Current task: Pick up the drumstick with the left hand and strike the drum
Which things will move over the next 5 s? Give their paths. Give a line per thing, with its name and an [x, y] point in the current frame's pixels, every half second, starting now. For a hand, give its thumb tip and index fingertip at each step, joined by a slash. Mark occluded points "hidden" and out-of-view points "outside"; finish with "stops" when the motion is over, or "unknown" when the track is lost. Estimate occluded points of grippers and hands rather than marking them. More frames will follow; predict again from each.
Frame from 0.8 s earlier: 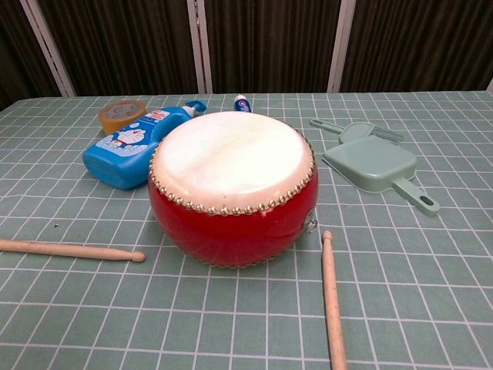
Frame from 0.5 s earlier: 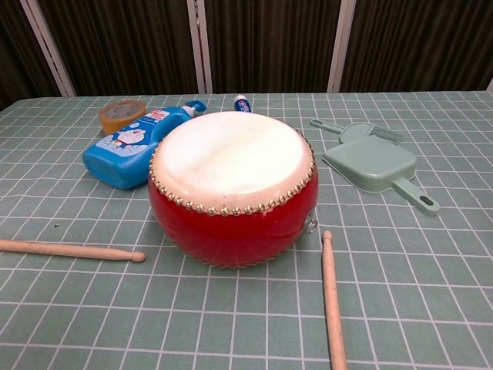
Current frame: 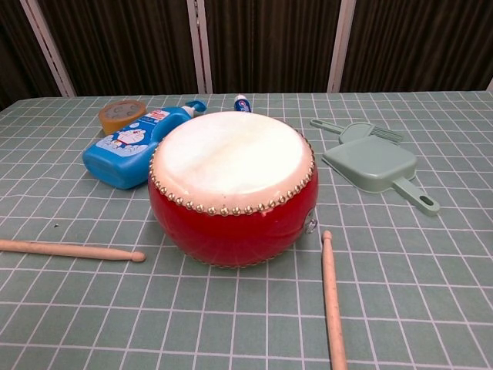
wooden drumstick: [69, 251] [69, 251] [69, 251] [69, 251] [69, 251] [69, 251] [69, 251] [70, 247] [68, 200] [72, 161] [132, 99]
left robot hand: outside outside [0, 235]/[0, 206] [27, 251]/[40, 231] [34, 258]/[42, 240] [29, 258]/[37, 243] [28, 255]/[34, 245] [25, 246]/[30, 237] [13, 201]/[18, 190] [12, 164]/[17, 153] [75, 105]/[78, 89]

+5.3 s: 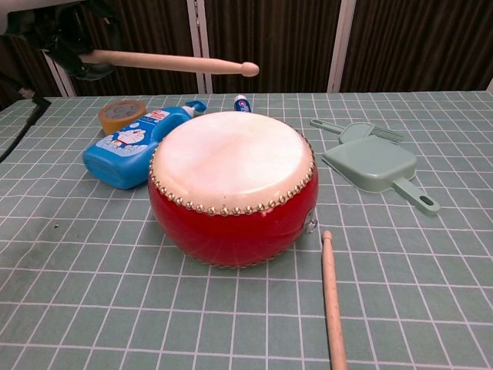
wooden drumstick: [168, 62] [198, 76] [219, 46] [212, 83] hidden hidden [111, 126] [138, 18] [105, 101] [100, 208] [79, 236]
left robot hand: [112, 69]/[115, 51] [146, 63]/[150, 50] [160, 39]/[165, 24] [157, 76]/[163, 59] outside outside [63, 125]/[69, 113] [83, 34]/[86, 13] [58, 110]/[61, 92] [59, 208]/[62, 197] [38, 242]/[41, 229]

